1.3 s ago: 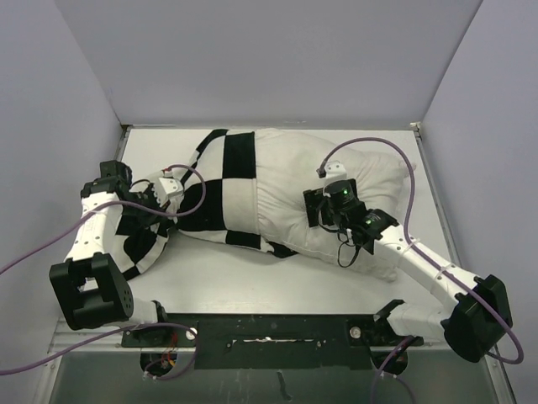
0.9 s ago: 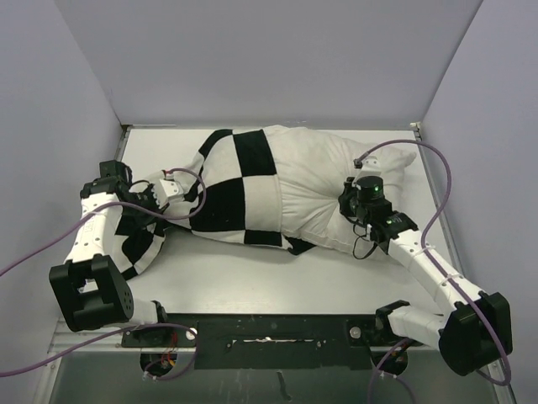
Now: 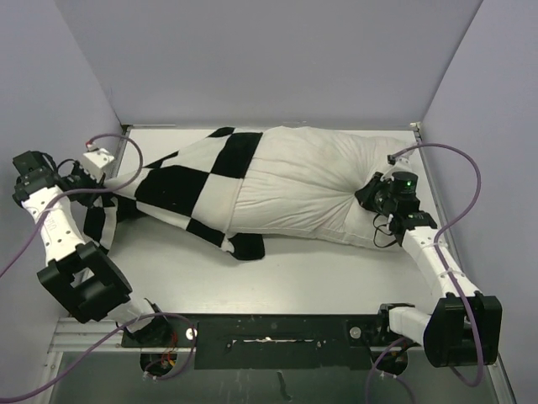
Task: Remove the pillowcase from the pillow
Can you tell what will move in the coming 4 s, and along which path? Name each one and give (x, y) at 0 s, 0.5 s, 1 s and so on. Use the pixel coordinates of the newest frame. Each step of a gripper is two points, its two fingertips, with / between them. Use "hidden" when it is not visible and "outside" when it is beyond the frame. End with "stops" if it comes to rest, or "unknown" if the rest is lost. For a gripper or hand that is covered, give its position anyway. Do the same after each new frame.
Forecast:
white pillow: (313, 188) (318, 194) (318, 195) (314, 194) (301, 188) (301, 187) (305, 188) (304, 187) (300, 186)
black and white checkered pillowcase: (185, 192) (128, 181) (163, 154) (183, 185) (170, 185) (171, 179) stops
robot's left gripper: (104, 188)/(106, 189) (46, 122)/(49, 123) (147, 76)/(149, 77) (136, 143)/(166, 160) (139, 152)/(169, 164) (164, 200)/(189, 206) (171, 217)/(196, 223) (174, 204)/(199, 210) (172, 205)/(198, 210)
robot's right gripper: (359, 195)/(361, 195) (379, 198)/(381, 199) (366, 202)/(367, 202) (365, 203)/(367, 204) (328, 191)/(351, 194) (363, 194)/(396, 198) (377, 194)/(406, 202) (367, 183)/(397, 187) (365, 184)/(395, 187)

